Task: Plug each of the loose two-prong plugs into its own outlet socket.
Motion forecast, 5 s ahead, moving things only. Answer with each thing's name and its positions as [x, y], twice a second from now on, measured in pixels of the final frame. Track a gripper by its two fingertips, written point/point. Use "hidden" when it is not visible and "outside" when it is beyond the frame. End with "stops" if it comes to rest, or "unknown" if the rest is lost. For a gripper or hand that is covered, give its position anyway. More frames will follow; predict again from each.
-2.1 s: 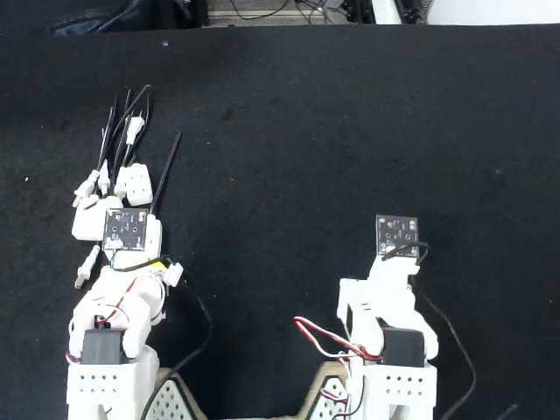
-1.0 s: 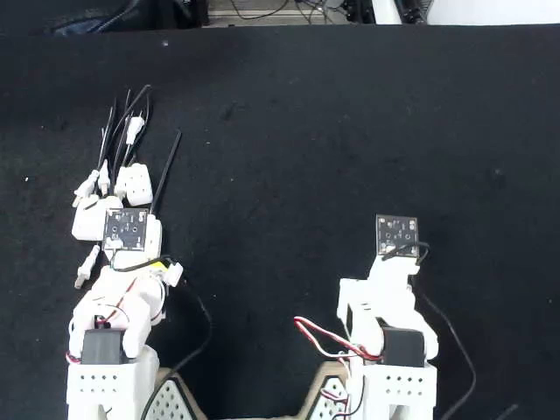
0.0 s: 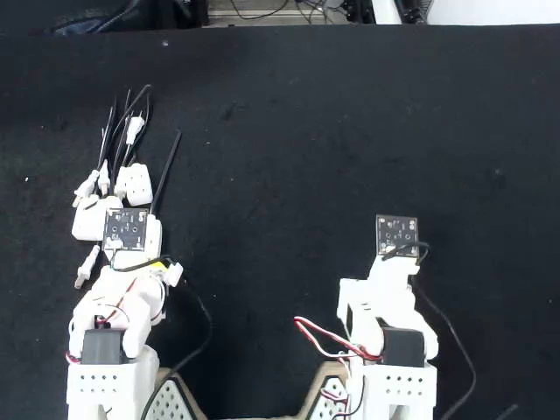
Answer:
white socket with black cord: [148, 238] [148, 238] [148, 238] [148, 238] [148, 238] [148, 238] [148, 238] [148, 238] [148, 238] [148, 238] [169, 236]
left gripper: [143, 268]/[150, 268] [143, 268]/[150, 268] [95, 275]/[102, 274] [42, 298]/[48, 294] [47, 274]/[54, 271] [81, 236]/[89, 234] [92, 233]/[101, 231] [105, 232]/[114, 231] [123, 232]/[131, 232] [141, 233]/[149, 233] [164, 234]/[172, 235]
right gripper: [371, 282]/[379, 282] [373, 276]/[381, 276] [360, 261]/[367, 259] [393, 226]/[402, 224] [444, 207]/[457, 205] [404, 197]/[417, 195] [297, 201]/[306, 198] [282, 231]/[289, 228] stops

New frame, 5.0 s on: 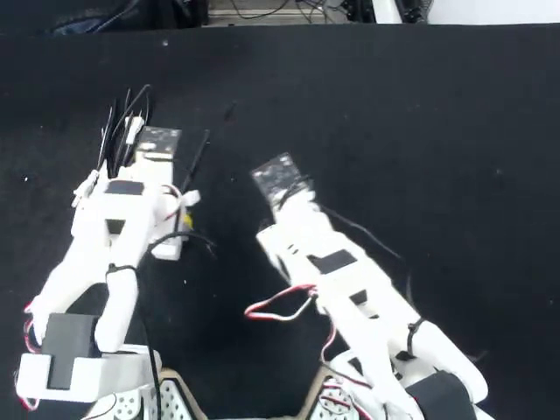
white socket with black cord: [169, 236] [178, 241] [150, 228] [159, 231] [169, 233] [190, 246] [189, 246] [191, 244] [212, 246] [234, 245] [257, 245]
left gripper: [164, 234]/[172, 235] [172, 237]/[180, 238] [139, 224]/[147, 224] [147, 227]/[160, 228] [154, 231]/[173, 233] [177, 247]/[201, 252] [174, 246]/[199, 250] [167, 245]/[182, 247] [191, 249]/[200, 251] [197, 247]/[206, 249] [218, 238]/[226, 241]
right gripper: [284, 234]/[291, 231] [310, 223]/[318, 220] [310, 223]/[318, 220] [310, 223]/[318, 220] [310, 223]/[318, 220] [310, 223]/[318, 220] [310, 223]/[318, 220] [314, 222]/[322, 219] [331, 215]/[339, 213] [343, 214]/[351, 213] [357, 211]/[365, 211]

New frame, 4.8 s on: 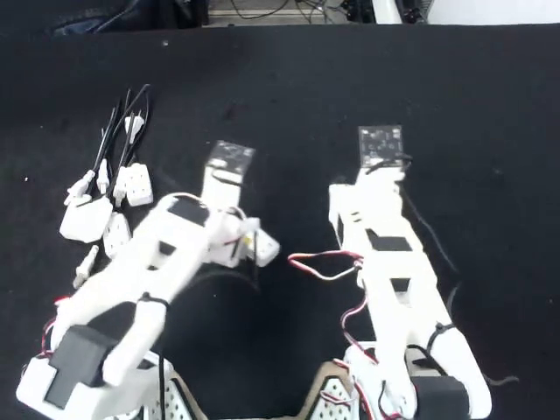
white socket with black cord: [256, 244] [258, 246] [255, 253] [254, 261] [271, 244] [283, 228] stops
left gripper: [227, 254]/[236, 257] [203, 213]/[212, 216] [193, 213]/[201, 215] [212, 248]/[221, 252] [242, 256]/[250, 260] [233, 233]/[244, 238] [181, 221]/[202, 223] [136, 219]/[164, 217] [92, 205]/[114, 200] [90, 186]/[107, 183] [102, 181]/[120, 180]
right gripper: [356, 212]/[364, 212] [359, 209]/[367, 209] [359, 209]/[367, 209] [370, 210]/[378, 210] [377, 210]/[385, 211] [377, 210]/[385, 211] [377, 210]/[385, 211] [377, 210]/[385, 211] [377, 210]/[385, 211] [374, 209]/[382, 210] [372, 209]/[380, 210]

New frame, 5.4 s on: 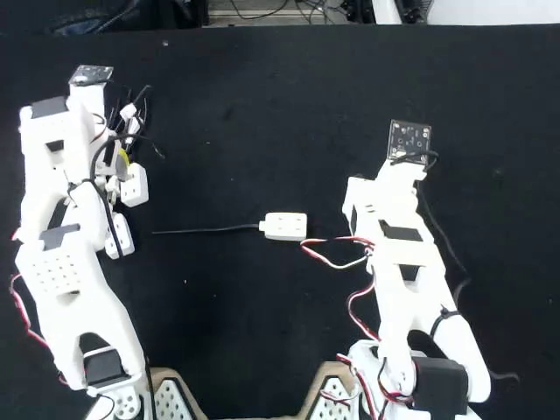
white plug with black cord: [114, 186] hidden hidden hidden [131, 174] [164, 210] [219, 270] [215, 262] stops
white socket with black cord: [134, 185] [140, 183] [146, 182] [152, 181] [152, 181] [152, 181] [152, 181] hidden [152, 181] stops
white plug with black cord: hidden hidden hidden hidden hidden hidden [76, 185] [76, 185] hidden [39, 175] [38, 175]
white plug with black cord: [101, 178] hidden hidden hidden hidden hidden [94, 181] hidden hidden [59, 176] [57, 178]
left gripper: [104, 186]/[124, 185] [106, 185]/[124, 184] [107, 185]/[124, 184] [109, 184]/[124, 184] [120, 174]/[136, 176] [160, 205]/[175, 210] [218, 262]/[235, 272] [130, 247]/[161, 249] [92, 241]/[118, 232] [70, 234]/[91, 221] [69, 234]/[89, 221]
right gripper: [372, 209]/[380, 210] [372, 209]/[380, 210] [372, 209]/[380, 210] [372, 209]/[380, 210] [373, 209]/[381, 210] [379, 209]/[386, 211] [387, 210]/[395, 213] [353, 211]/[363, 212] [281, 243]/[291, 230] [228, 272]/[235, 246] [224, 267]/[226, 251]

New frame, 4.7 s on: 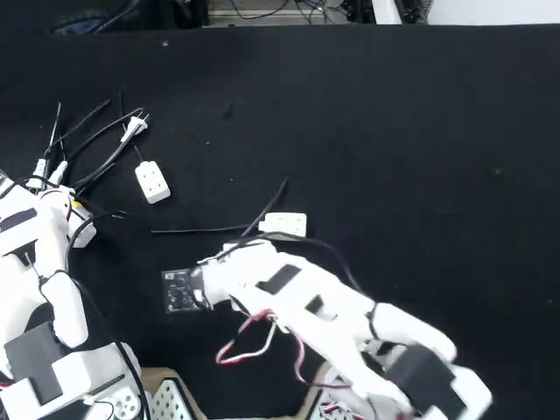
white socket with black cord: [283, 227] [286, 229] hidden [301, 246] stops
white plug with black cord: [215, 262] [215, 267] hidden [341, 252] [343, 242] [340, 237] [334, 241] [331, 243] [333, 243] hidden hidden
left gripper: [69, 234]/[89, 221] [69, 234]/[89, 221] [69, 234]/[89, 221] [69, 234]/[89, 221] [69, 234]/[89, 221] [69, 234]/[89, 221] [69, 234]/[89, 221] [69, 234]/[89, 221] [69, 234]/[89, 221] [78, 236]/[99, 224] [92, 240]/[116, 228]
right gripper: [224, 272]/[227, 246] [224, 263]/[226, 255] [284, 253]/[289, 246] [328, 258]/[334, 252] [348, 252]/[355, 246] [346, 248]/[353, 242] [340, 252]/[347, 247] [337, 253]/[344, 247] [339, 252]/[346, 246] [325, 246]/[332, 239] [301, 235]/[308, 229]

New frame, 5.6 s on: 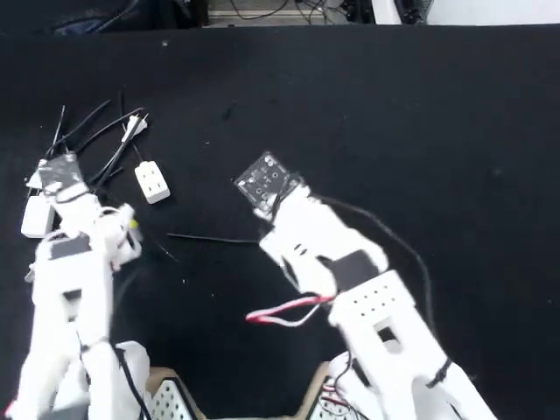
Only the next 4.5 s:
white plug with black cord: hidden [219, 236] [208, 252] [210, 257] [209, 256] [212, 254] [213, 252] [214, 255] [214, 255] [220, 247]
left gripper: [109, 243]/[136, 234] [141, 225]/[170, 218] [152, 219]/[184, 213] [158, 218]/[190, 214] [169, 216]/[202, 218] stops
right gripper: [273, 222]/[279, 216] [227, 246]/[232, 239] [216, 260]/[220, 253] [218, 265]/[222, 258] [217, 264]/[221, 257] [216, 260]/[220, 252] [213, 260]/[220, 245] [214, 262]/[221, 249] [214, 262]/[222, 249] [221, 255]/[228, 243]

